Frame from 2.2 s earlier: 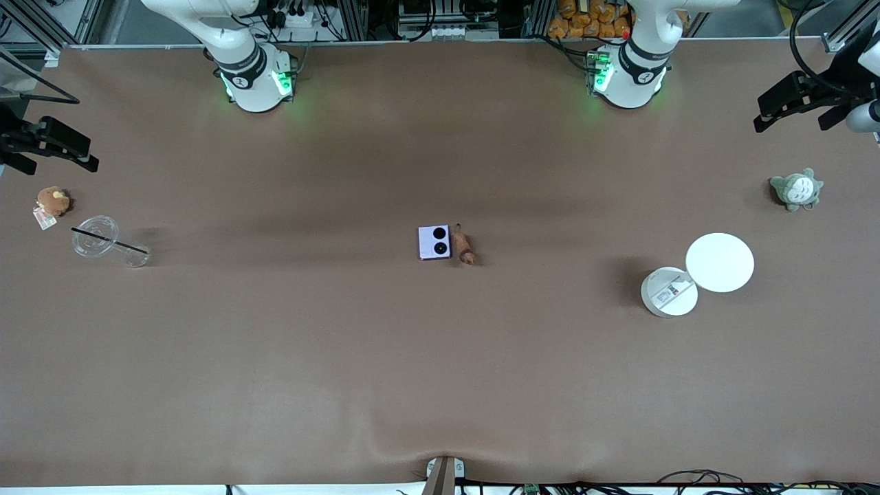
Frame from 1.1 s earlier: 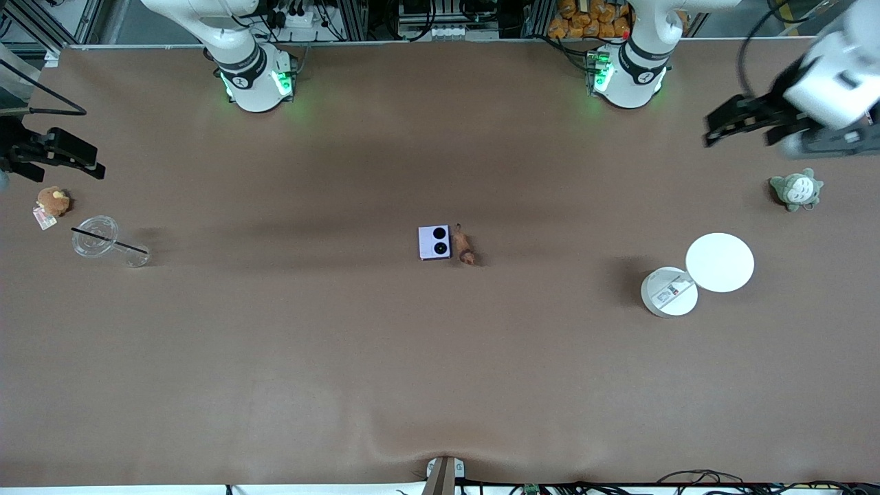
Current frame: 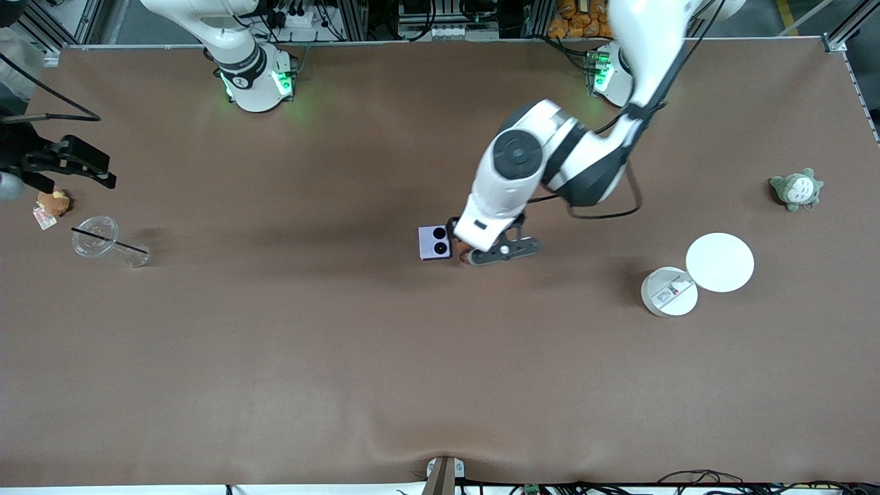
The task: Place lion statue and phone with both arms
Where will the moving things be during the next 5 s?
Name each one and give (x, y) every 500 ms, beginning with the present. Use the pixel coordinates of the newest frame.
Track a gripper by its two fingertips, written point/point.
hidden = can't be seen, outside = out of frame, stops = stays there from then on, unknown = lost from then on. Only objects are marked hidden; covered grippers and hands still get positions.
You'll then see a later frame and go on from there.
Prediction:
robot's left gripper: (459, 240)/(498, 231) (448, 258)/(482, 245) (455, 255)/(473, 247) (476, 274)/(490, 270) (546, 306)/(561, 302) (587, 315)/(603, 314) (599, 312)/(615, 312) (610, 306)/(626, 306) (609, 294)/(624, 294) stops
robot's right gripper: (56, 188)/(113, 183) (94, 215)/(148, 208) (105, 219)/(161, 209) (107, 219)/(162, 209) (124, 219)/(179, 207) (123, 220)/(177, 208) (121, 223)/(175, 211) (153, 230)/(204, 217) (217, 247)/(262, 230) (273, 276)/(314, 258) (361, 267)/(400, 258)

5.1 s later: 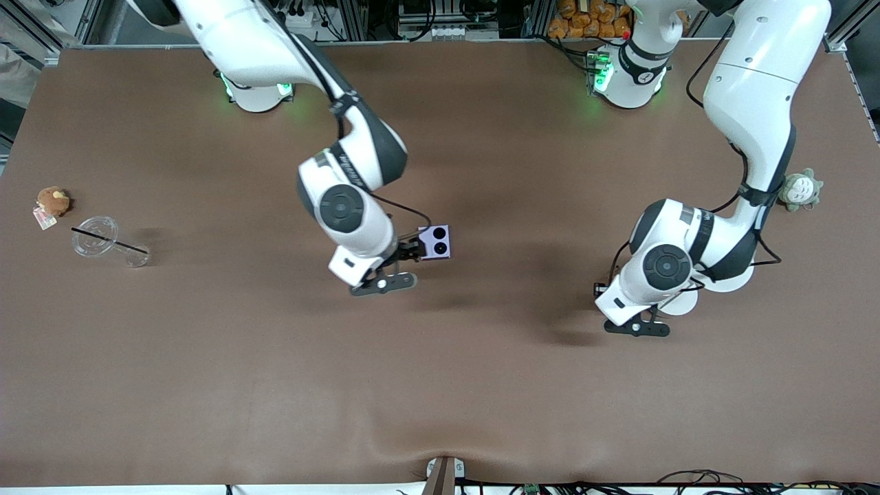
lavender folded phone: (435, 242) (435, 242) hidden hidden hidden hidden hidden (346, 295) (254, 299) (167, 301) (172, 280)
robot's left gripper: (608, 298)/(631, 299) (614, 289)/(657, 291) (635, 278)/(685, 277) (674, 260)/(728, 254) (751, 195)/(811, 184) (776, 165)/(834, 155) (768, 165)/(826, 156) (770, 165)/(828, 155) (768, 161)/(825, 152) stops
robot's right gripper: (376, 265)/(414, 257) (409, 252)/(444, 247) (413, 248)/(447, 243) (415, 246)/(449, 241) (417, 247)/(451, 242) (417, 247)/(451, 242) (419, 252)/(448, 248) (322, 299)/(356, 298) (222, 319)/(256, 320) (153, 303)/(183, 304) (161, 278)/(189, 280)

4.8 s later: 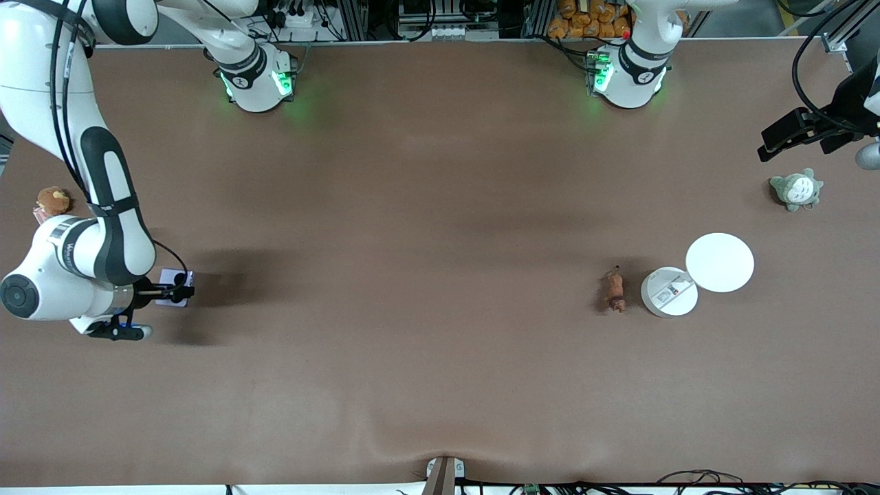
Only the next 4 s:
lavender folded phone: (175, 287) (169, 272) stops
robot's left gripper: (764, 158)/(821, 150) (764, 158)/(821, 149) (763, 158)/(821, 149) (763, 158)/(820, 149) (754, 156)/(812, 149) (754, 156)/(812, 149) (755, 156)/(813, 148) (756, 141)/(815, 134) (753, 139)/(811, 131)
robot's right gripper: (160, 289)/(189, 291) (157, 272)/(184, 275) (152, 268)/(179, 269) (149, 275)/(182, 276) (121, 308)/(163, 303) (135, 271)/(183, 265) (98, 219)/(149, 217) (36, 171)/(94, 169) (34, 164)/(89, 160)

